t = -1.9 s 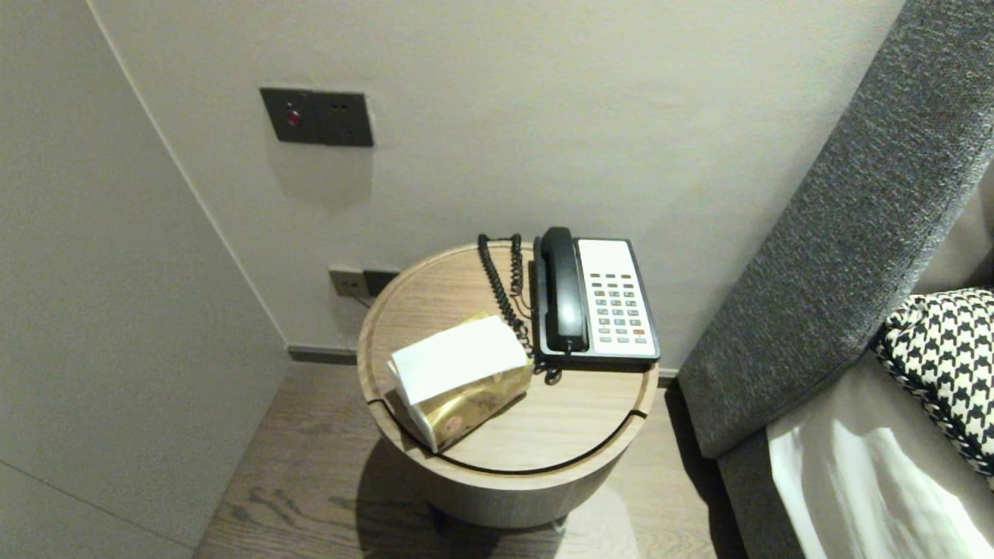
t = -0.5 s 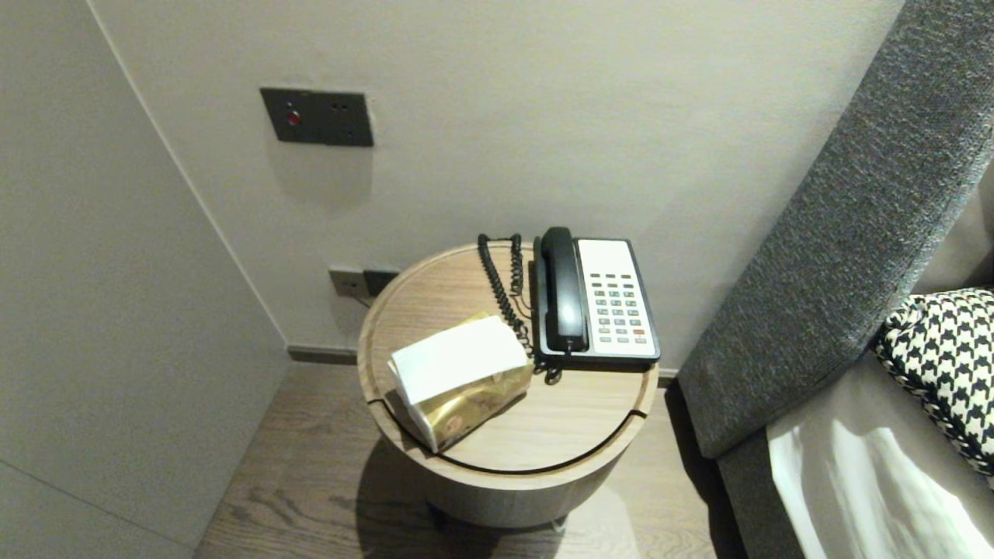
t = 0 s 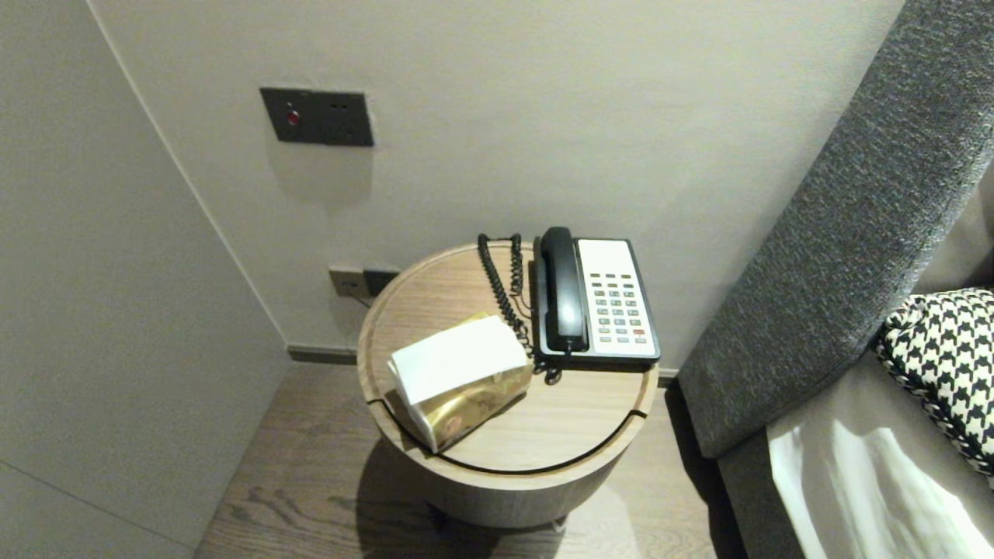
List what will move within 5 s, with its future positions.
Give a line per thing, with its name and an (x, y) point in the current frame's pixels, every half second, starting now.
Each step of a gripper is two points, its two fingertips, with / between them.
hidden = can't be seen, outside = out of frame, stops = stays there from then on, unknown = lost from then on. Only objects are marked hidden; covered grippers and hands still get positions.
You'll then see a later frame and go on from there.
curved wooden drawer: (506, 450) (506, 450) (506, 450) (506, 450) (506, 450) (506, 450) (506, 450) (506, 453) (506, 464) (506, 483) (506, 501)
robot's left gripper: outside (183, 434)/(184, 435) (352, 404)/(353, 405) (451, 424)/(452, 425) (490, 447)/(492, 448) (508, 456)/(510, 457) (510, 449)/(511, 450) (513, 469)/(515, 470) (511, 489)/(513, 490) (511, 515)/(512, 516) (497, 551)/(498, 552)

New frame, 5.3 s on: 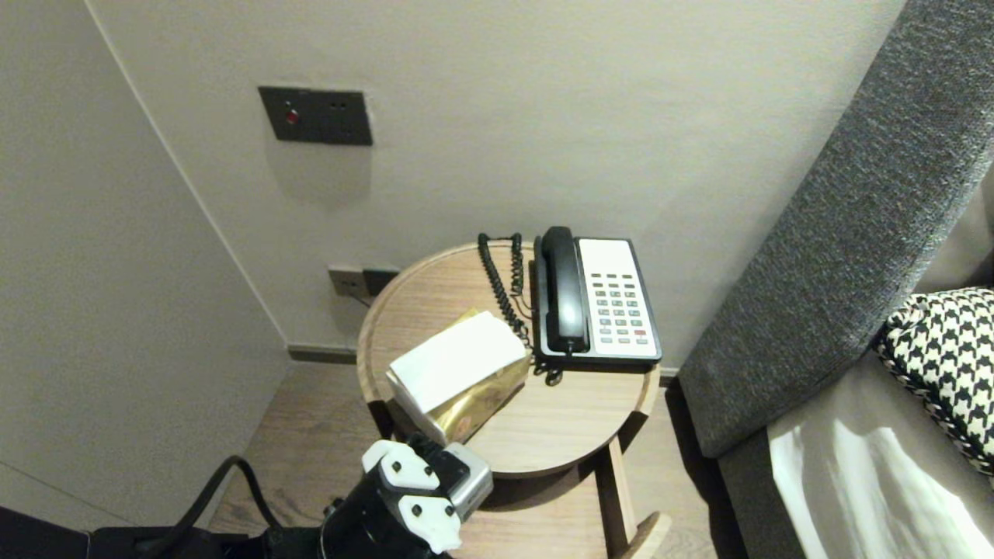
curved wooden drawer: (506, 516) (505, 528) (505, 537) stops
robot's left gripper: outside outside outside outside (449, 518)/(451, 519) (412, 404)/(413, 405) (404, 393)/(406, 394) (397, 390)/(398, 390) (399, 377)/(401, 378) (392, 377)/(394, 378) (393, 340)/(443, 362)

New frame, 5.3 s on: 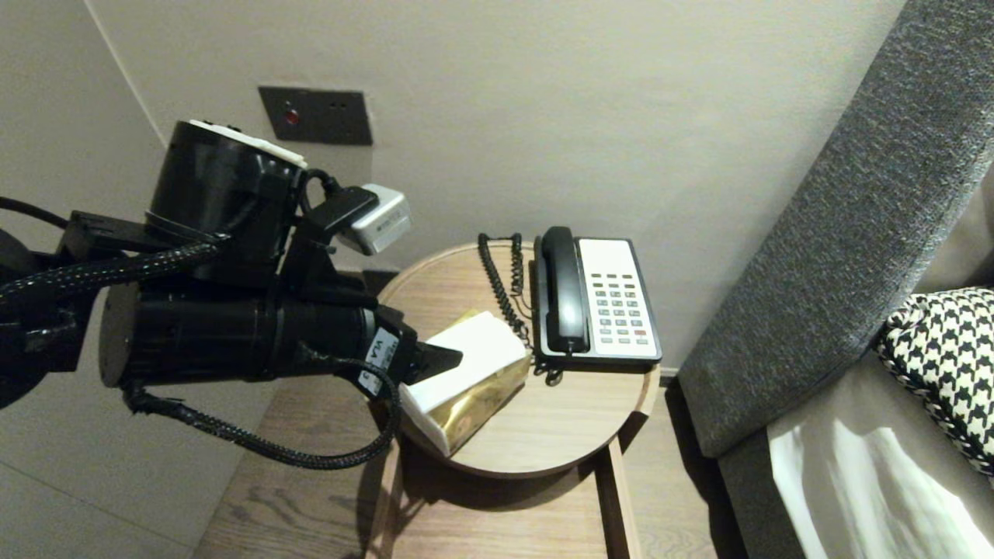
gold tissue pack: (458, 380) (458, 380) (458, 380) (458, 380) (458, 380) (459, 380) (462, 379) (465, 378) (473, 383) (495, 446) (497, 510)
robot's left gripper: (405, 320)/(463, 358) (428, 318)/(486, 367) (436, 331)/(494, 381) (438, 339)/(498, 392) (438, 344)/(497, 396) (439, 355)/(497, 407) (436, 369)/(493, 422) (445, 373)/(487, 412) (453, 373)/(489, 409) (473, 433)/(509, 492) (463, 510)/outside

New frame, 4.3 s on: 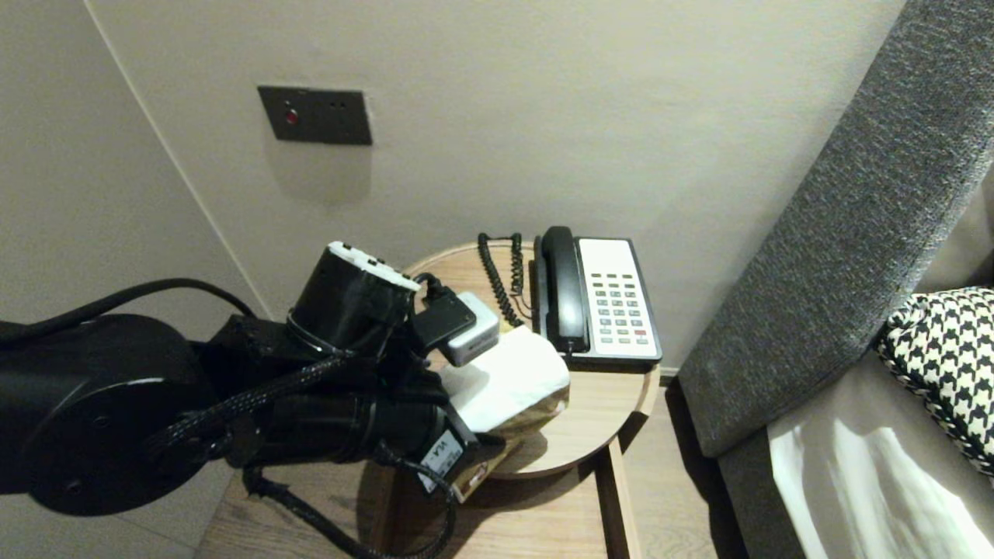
gold tissue pack: (489, 407) (500, 488) (494, 536) (504, 541) (505, 550) (514, 552) (511, 553) (504, 554) stops
robot's left gripper: (467, 398)/(503, 445) (471, 478)/(504, 548) (459, 532)/outside (472, 531)/outside (478, 550)/outside (491, 554)/outside outside outside outside outside (480, 552)/outside

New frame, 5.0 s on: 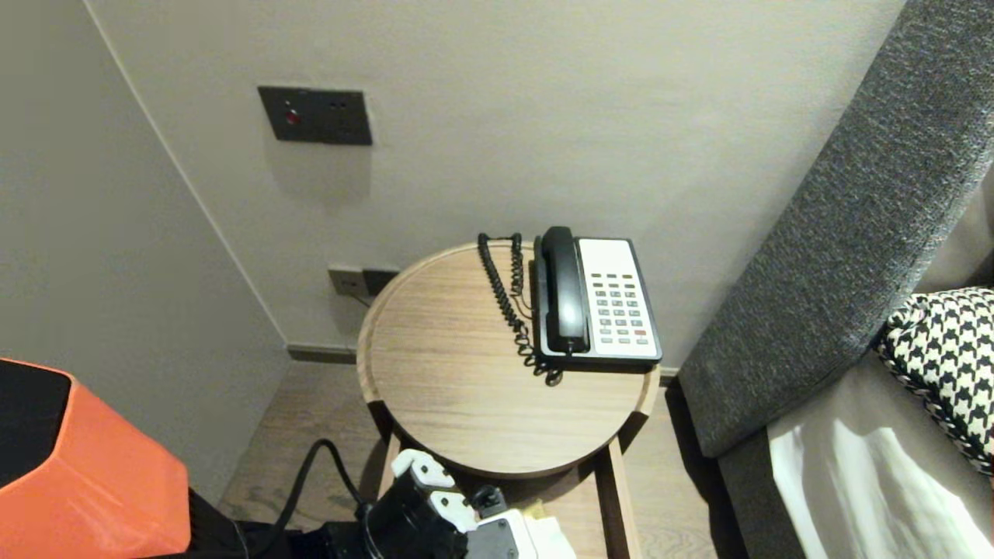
robot's left gripper: (480, 552)/outside (480, 531)/outside (474, 508)/outside (438, 477)/outside (394, 528)/outside outside outside outside outside outside outside

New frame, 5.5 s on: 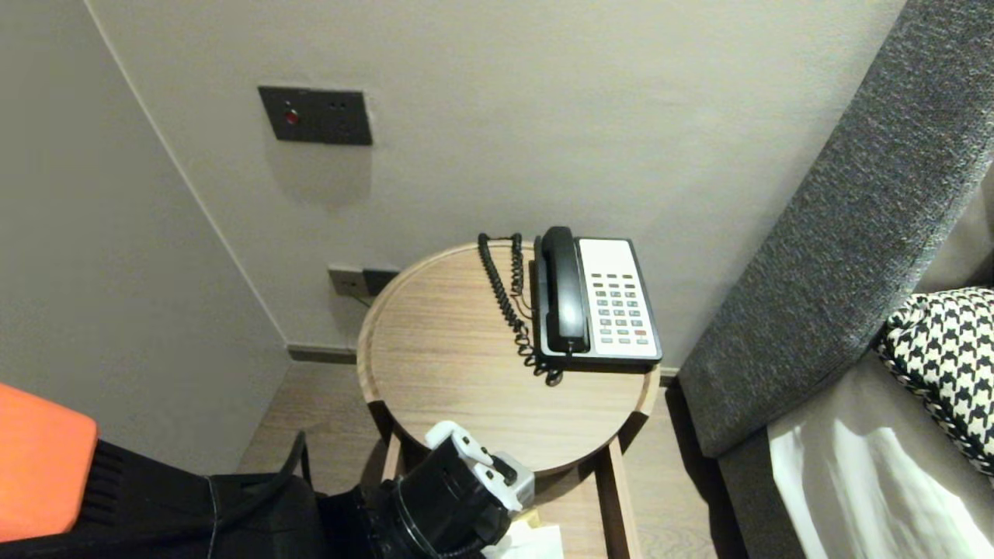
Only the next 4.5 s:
gold tissue pack: (495, 556) (494, 554) (494, 554) (494, 554) (494, 554) (494, 554) (494, 548) (496, 537) (497, 526) (498, 507)
curved wooden drawer: (505, 537) (505, 537) (505, 537) (505, 537) (505, 537) (505, 537) (505, 534) (506, 528) (506, 523) (506, 509)

